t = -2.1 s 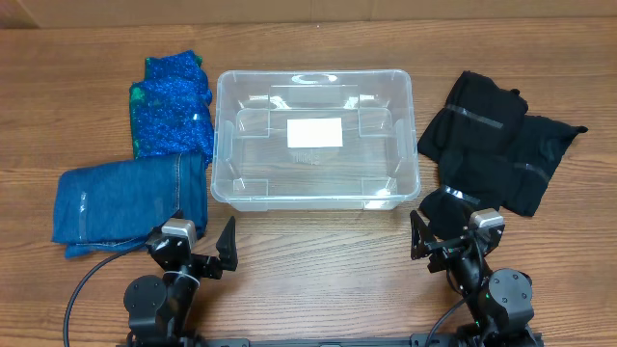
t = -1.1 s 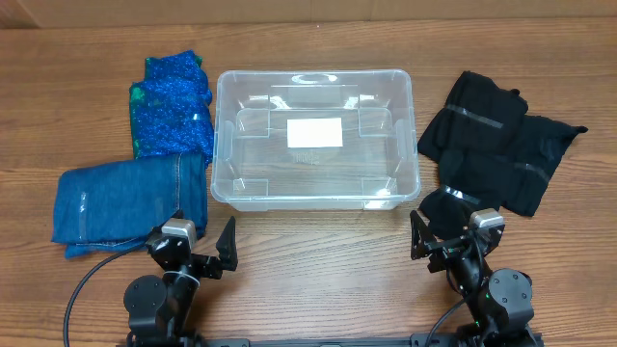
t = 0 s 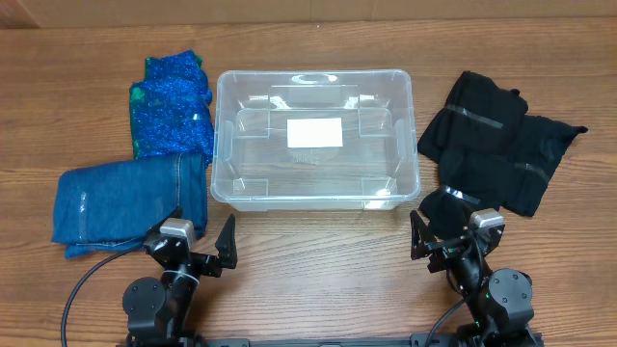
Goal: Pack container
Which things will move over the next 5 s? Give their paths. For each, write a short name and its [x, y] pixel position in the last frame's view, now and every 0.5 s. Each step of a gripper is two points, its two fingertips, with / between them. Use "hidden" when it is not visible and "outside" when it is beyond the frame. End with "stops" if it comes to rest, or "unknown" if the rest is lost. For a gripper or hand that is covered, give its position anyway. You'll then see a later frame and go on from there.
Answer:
folded blue jeans: [130, 202] [130, 202] [130, 202] [130, 202] [131, 202] [136, 203] [120, 158] [143, 92] [265, 110] [327, 132] [317, 142]
left gripper: [179, 207]/[232, 214] [150, 163]/[201, 167] [86, 139]/[116, 161] [80, 150]/[98, 170] [90, 169]/[101, 179] [98, 181]/[104, 187] [74, 140]/[76, 148] [94, 72]/[91, 86] [229, 75]/[223, 90] [294, 57]/[298, 80] [178, 44]/[199, 75]

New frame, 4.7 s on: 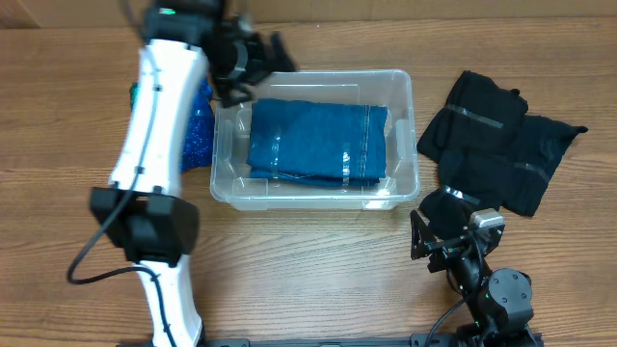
blue sequined garment: [173, 113] [173, 113] [174, 113] [180, 109] [168, 99] [179, 86] [317, 94] [324, 132] [284, 129] [270, 135] [270, 137]
left gripper: [278, 37]/[293, 67] [112, 49]/[136, 80] [132, 94]/[146, 120] [158, 115]/[166, 128] [154, 102]/[158, 109] [166, 67]/[168, 75] [313, 72]/[314, 83] [326, 100]/[324, 112] [281, 97]/[282, 114] [287, 86]/[288, 117] [287, 66]/[285, 99]

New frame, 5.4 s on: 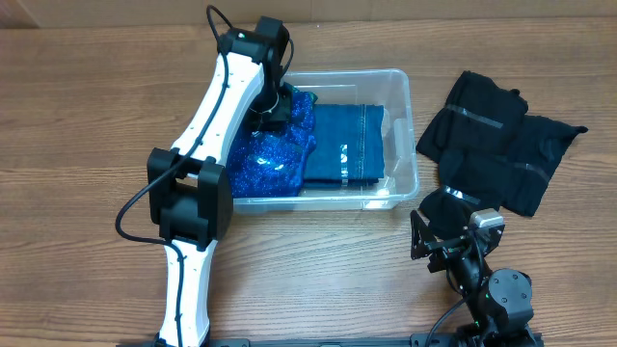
narrow folded black garment: [469, 201] [469, 201] [469, 201] [469, 201] [468, 202] [467, 202] [466, 191] [416, 148] [361, 117] [351, 128] [345, 135]
left gripper: [291, 92]/[287, 123] [230, 22]/[236, 72] [119, 21]/[145, 71] [69, 27]/[105, 75] stops
right gripper: [414, 211]/[464, 204] [410, 213]/[459, 204] [425, 183]/[474, 175] [494, 178]/[510, 154] [563, 192]/[539, 152] [507, 200]/[496, 180] [489, 197]/[484, 187] [441, 153]/[439, 143] [426, 120]/[421, 101] [515, 134]/[496, 97] [566, 157]/[541, 112]

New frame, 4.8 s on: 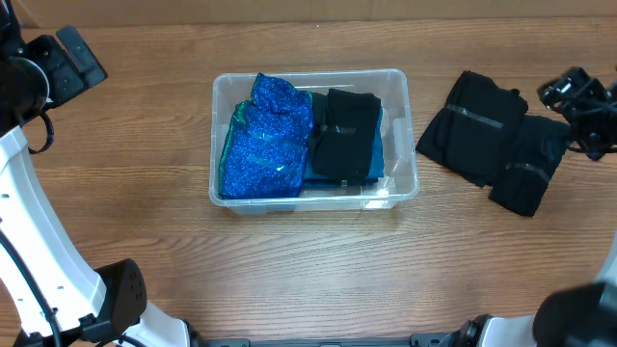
narrow folded black garment: [533, 162] [533, 162] [530, 162] [480, 142] [374, 126] [355, 147] [361, 155] [348, 159] [342, 162] [345, 167] [349, 171]
right gripper: [569, 143]/[541, 94] [561, 178]/[542, 139] [545, 163]/[543, 152] [496, 143]/[495, 132] [379, 118]/[378, 106] [340, 125]/[340, 113] [322, 142]/[323, 129] [297, 156]/[295, 143] [294, 156]/[294, 143] [297, 162]/[296, 140] [397, 130]/[384, 94]

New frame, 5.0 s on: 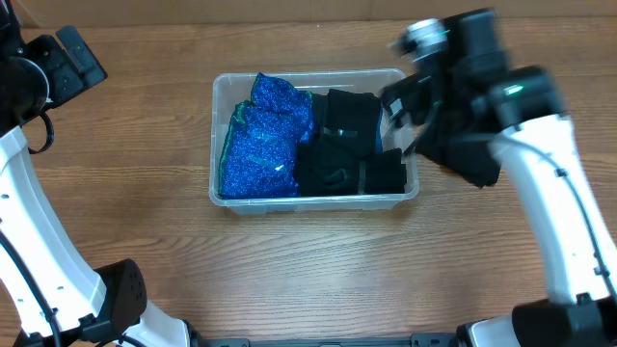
wide folded black garment: [472, 127] [472, 127] [469, 128] [464, 128] [384, 123] [337, 124] [342, 132] stops
right gripper: [397, 130]/[384, 94] [545, 133]/[516, 93] [496, 124]/[493, 114] [498, 125]/[496, 115] [407, 117]/[405, 106] [360, 113]/[358, 94] [377, 114]/[375, 75] [405, 102]/[392, 67] [435, 114]/[449, 98] [455, 146]/[513, 146] [447, 174]/[500, 174]

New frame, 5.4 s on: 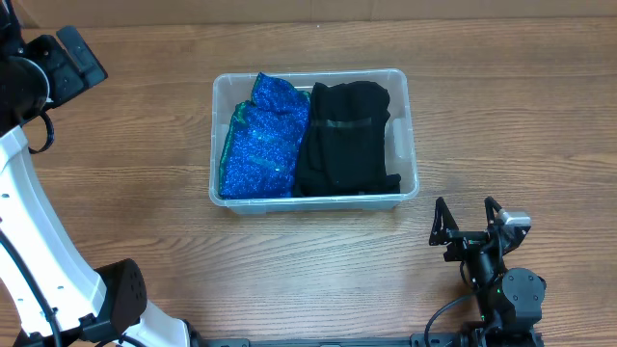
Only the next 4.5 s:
left gripper: [69, 27]/[105, 75] [69, 27]/[105, 75] [72, 43]/[108, 92] [82, 95]/[124, 134] [128, 169]/[181, 171] [172, 218]/[225, 220] stops

